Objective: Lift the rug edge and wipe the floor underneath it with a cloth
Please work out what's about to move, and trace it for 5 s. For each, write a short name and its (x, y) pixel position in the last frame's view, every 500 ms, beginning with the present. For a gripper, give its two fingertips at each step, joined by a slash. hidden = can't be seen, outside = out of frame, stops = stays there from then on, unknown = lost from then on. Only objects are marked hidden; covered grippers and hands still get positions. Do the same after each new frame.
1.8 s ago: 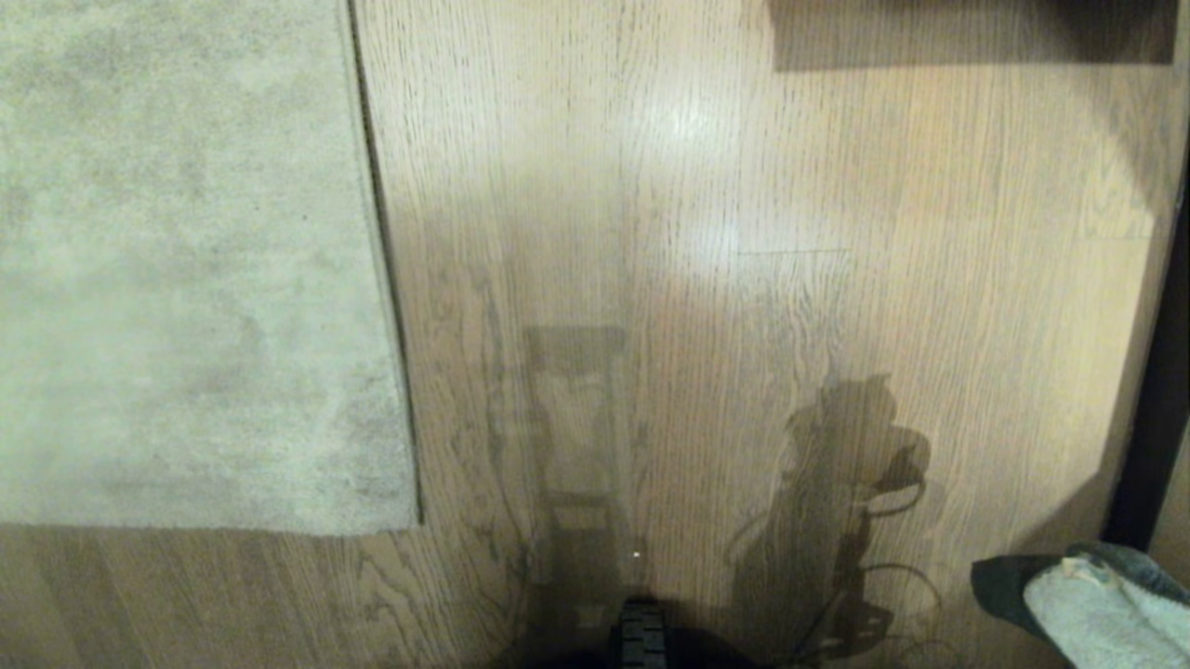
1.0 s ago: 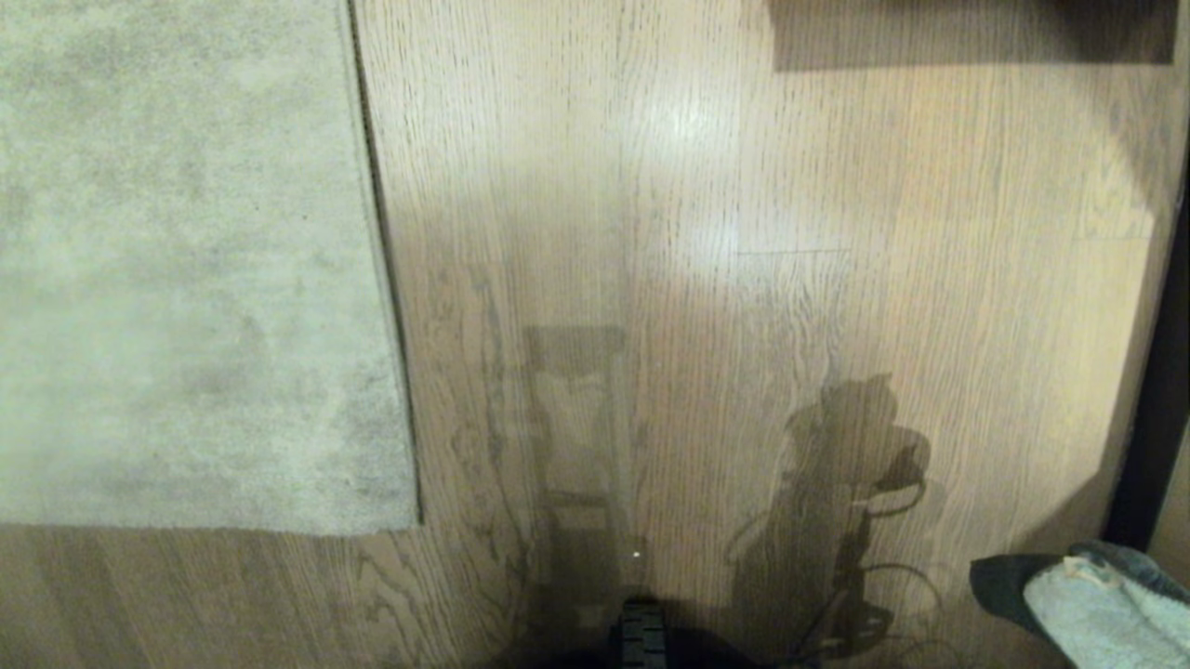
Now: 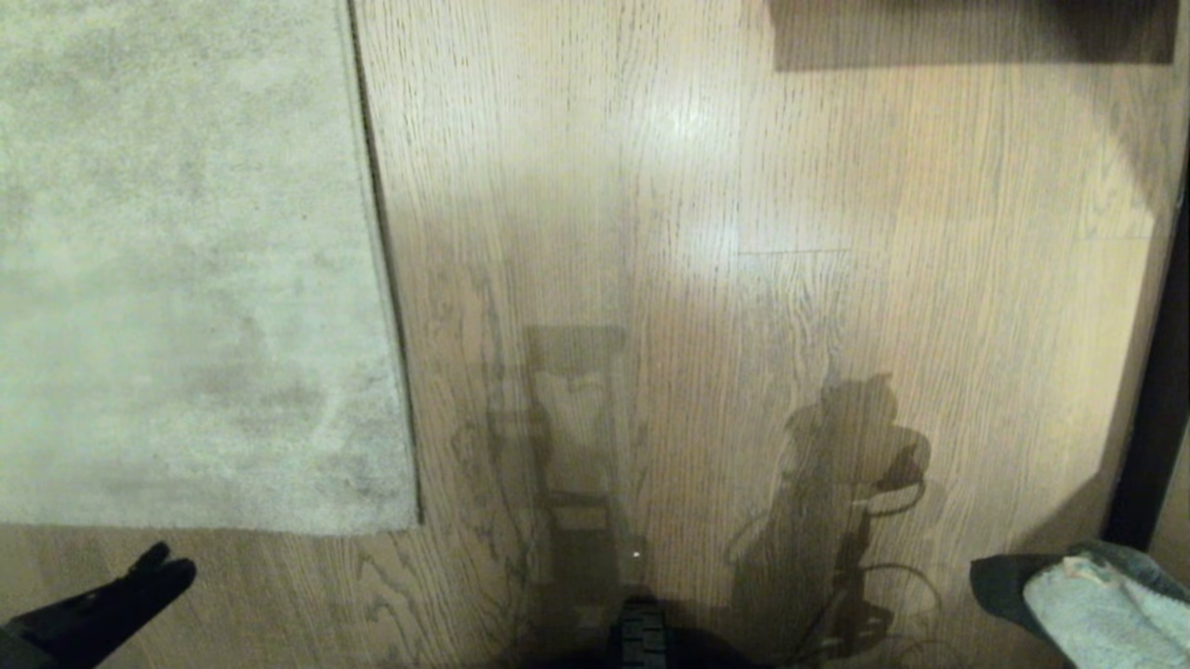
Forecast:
light gray rug: (191, 271) (191, 271) (191, 271) (191, 271) (191, 271) (191, 271) (191, 271) (190, 272) (183, 274) (174, 275) (162, 267)
robot's left gripper: (202, 564)/(204, 565) (313, 479)/(315, 479) (358, 432)/(407, 442) (352, 425)/(430, 443) (334, 410)/(420, 436) (346, 372)/(429, 398) (345, 371)/(426, 396) (317, 361)/(398, 388) (274, 370)/(361, 397) (220, 367)/(317, 392) (165, 375)/(273, 401)

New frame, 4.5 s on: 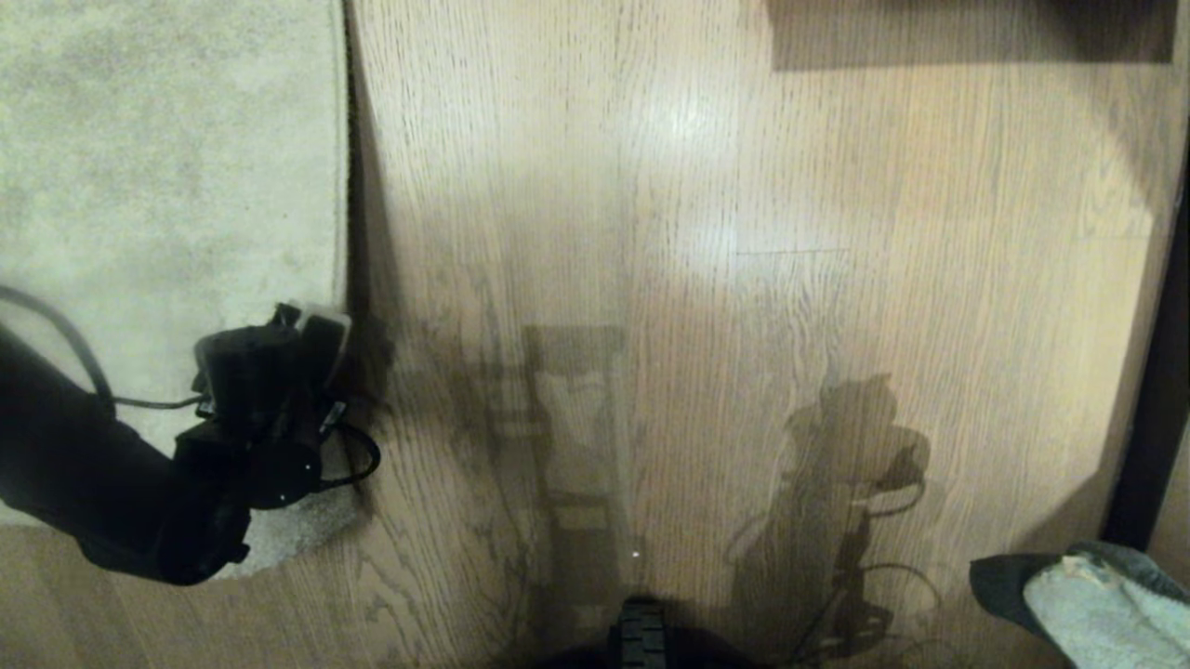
light gray rug: (175, 275) (163, 268) (151, 260) (146, 258) (151, 258) (149, 251) (150, 245) (155, 232) stops
robot's left gripper: (225, 366)/(321, 391) (168, 376)/(275, 402) (133, 380)/(251, 405) (120, 424)/(244, 445) (111, 459)/(226, 479) (160, 471)/(179, 474) (155, 469)/(165, 471) (139, 409)/(151, 411) (84, 350)/(97, 352) (50, 371)/(63, 373) (49, 397)/(61, 399)

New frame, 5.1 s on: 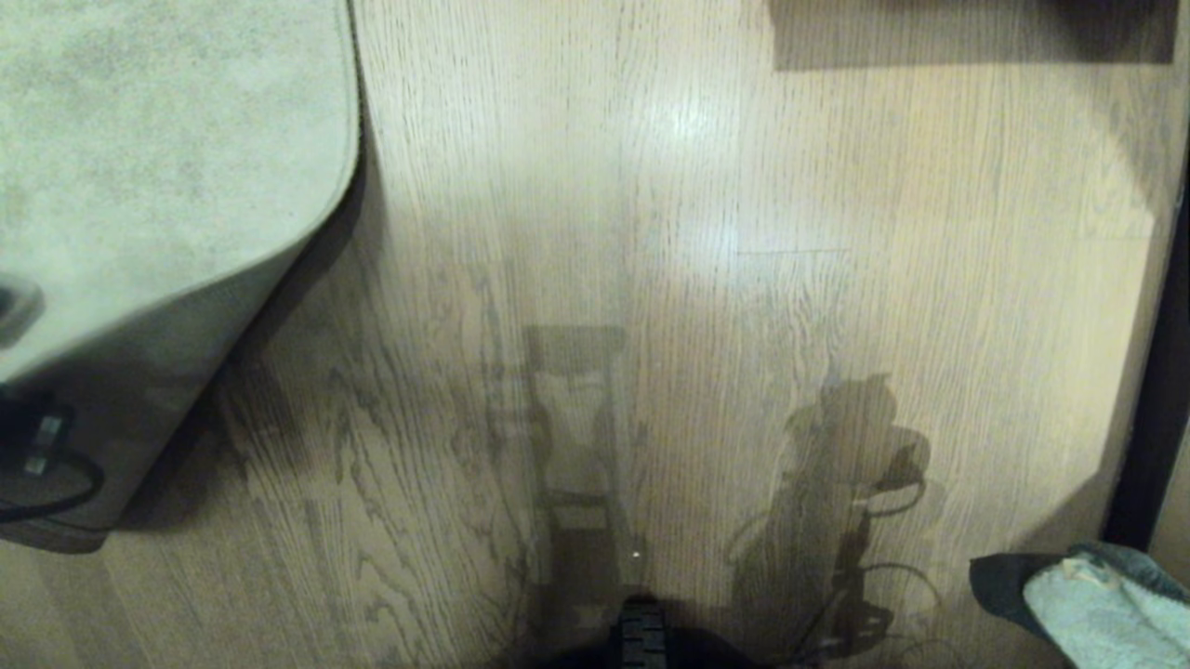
light gray rug: (151, 227) (154, 224) (156, 224) (155, 225) (156, 225) (161, 228) (172, 242) (182, 255) (183, 260) stops
robot's left gripper: (50, 395)/(62, 398) (67, 348)/(77, 351) (89, 346)/(99, 350) (89, 356)/(99, 359) (84, 364)/(94, 368) (85, 368)/(95, 372) (85, 368)/(95, 371) (84, 367)/(94, 371) (83, 380)/(93, 384) (95, 413)/(105, 415) (113, 416)/(123, 418)

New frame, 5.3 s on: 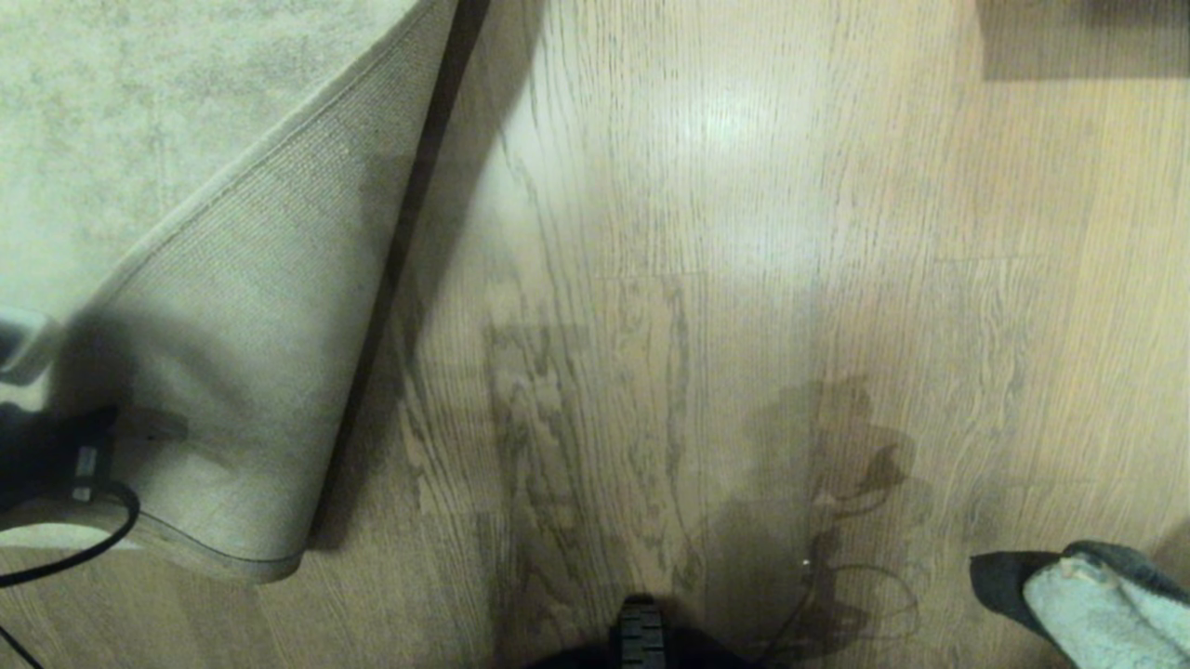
gray and white cloth: (1097, 610) (1095, 610) (1087, 599) (1060, 532) (943, 401) (667, 353) (479, 305) (485, 318) (489, 316) (492, 268) (508, 197)
robot's right gripper: outside outside outside (1175, 582)/(1177, 579) (984, 417)/(985, 414) (652, 355)/(655, 352) (457, 314)/(461, 312) (430, 373)/(434, 372) (429, 336)/(433, 334) (471, 264)/(475, 263) (499, 194)/(503, 193)

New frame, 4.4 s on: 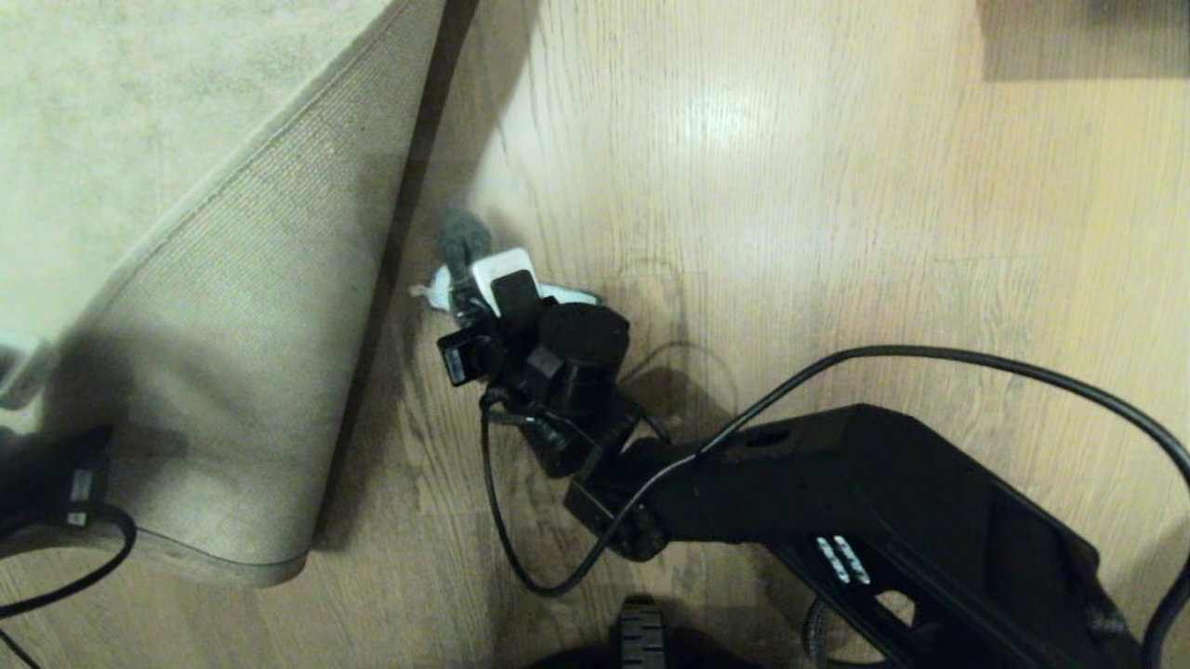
gray and white cloth: (489, 282) (505, 211) (520, 140) (500, 135) (459, 224) (414, 334) (369, 444) (373, 473) (409, 409) (444, 330) (485, 253)
robot's left gripper: (107, 436)/(117, 438) (104, 432)/(115, 433) (104, 437)/(115, 439) (101, 440)/(112, 442) (101, 441)/(112, 443) (108, 464)/(119, 465) (109, 468)/(120, 469) (110, 472)/(121, 473) (112, 477)/(123, 479) stops
robot's right gripper: (463, 279)/(466, 278) (496, 206)/(499, 205) (505, 139)/(509, 138) (479, 132)/(483, 131) (417, 260)/(421, 258) (357, 363)/(361, 361) (299, 488)/(304, 484) (294, 531)/(299, 528) (354, 432)/(358, 430) (413, 340)/(417, 338) (466, 254)/(470, 253)

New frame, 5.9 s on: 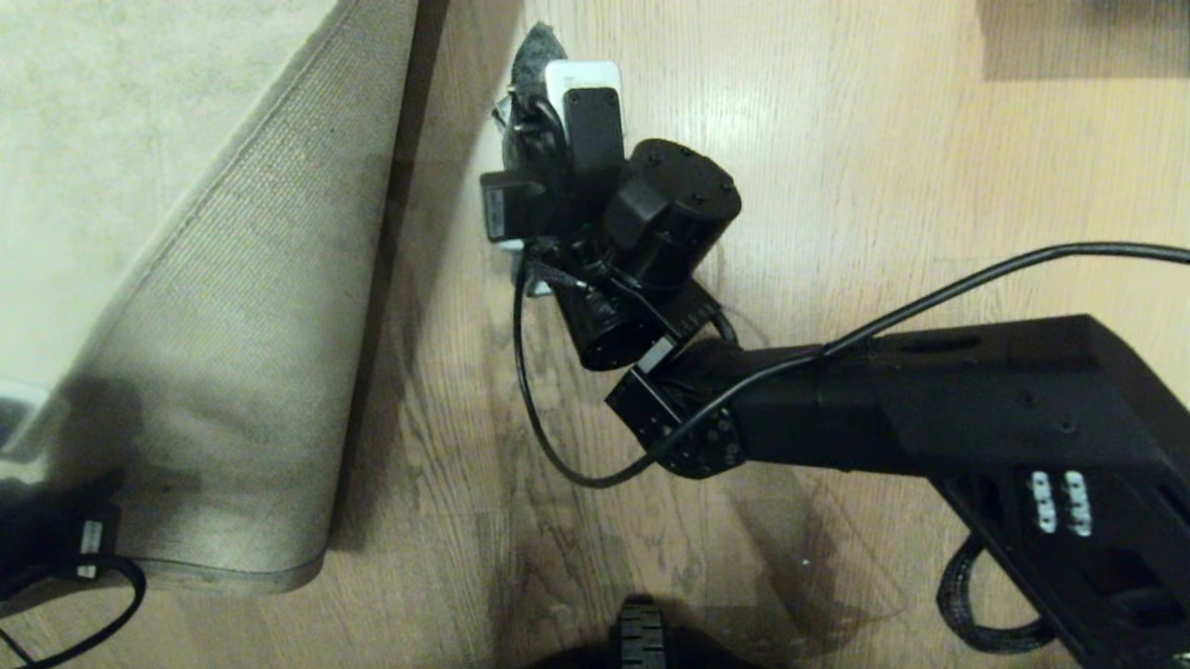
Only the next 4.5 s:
gray and white cloth: (537, 154) (504, 230) (483, 353) (454, 441) (436, 457) (452, 392) (473, 315) (498, 232) (465, 257) (381, 377)
robot's right gripper: (518, 128)/(522, 128) (470, 232)/(474, 231) (422, 372)/(426, 370) (390, 474)/(394, 471) (367, 501)/(371, 498) (429, 406)/(432, 405) (471, 303)/(475, 303) (486, 216)/(489, 215) (433, 202)/(437, 201) (313, 401)/(319, 398)

